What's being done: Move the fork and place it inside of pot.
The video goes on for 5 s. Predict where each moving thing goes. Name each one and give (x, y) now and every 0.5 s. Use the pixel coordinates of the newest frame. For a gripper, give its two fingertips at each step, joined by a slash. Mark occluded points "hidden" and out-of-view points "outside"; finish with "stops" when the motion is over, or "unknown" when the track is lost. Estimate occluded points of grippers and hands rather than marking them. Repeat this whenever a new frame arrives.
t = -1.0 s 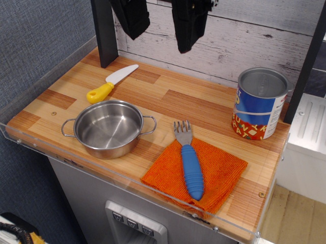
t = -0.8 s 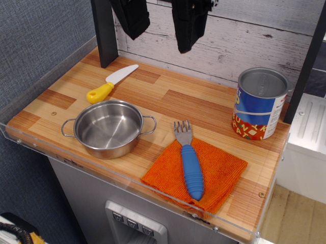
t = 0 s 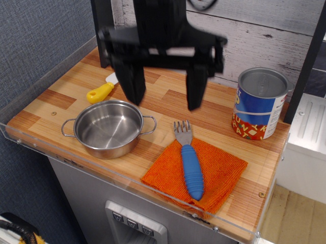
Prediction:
fork with blue handle: (190, 161) (190, 161) (190, 161) (190, 161) (190, 161) (190, 158) (187, 144) (164, 118) (129, 112) (120, 127) (106, 133)
black robot gripper: (137, 104)/(193, 109) (147, 139)/(198, 139) (159, 160)/(205, 157) (170, 169)/(209, 167) (180, 175)/(210, 174) (180, 171)/(206, 170) (177, 157)/(202, 156) (156, 134)/(180, 129) (124, 127)/(147, 117) (113, 140)/(136, 130) (99, 145)/(122, 136)

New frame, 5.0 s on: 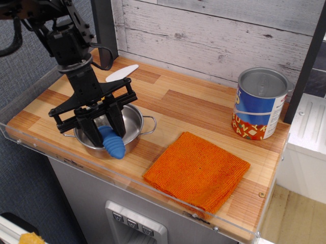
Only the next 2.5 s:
fork with blue handle: (106, 133) (109, 139) (111, 143) stops
black robot gripper: (99, 145)/(122, 136) (96, 147)/(129, 133) (94, 148)/(133, 131) (78, 110)/(121, 103) (38, 79)/(77, 86) (6, 74)/(27, 83)

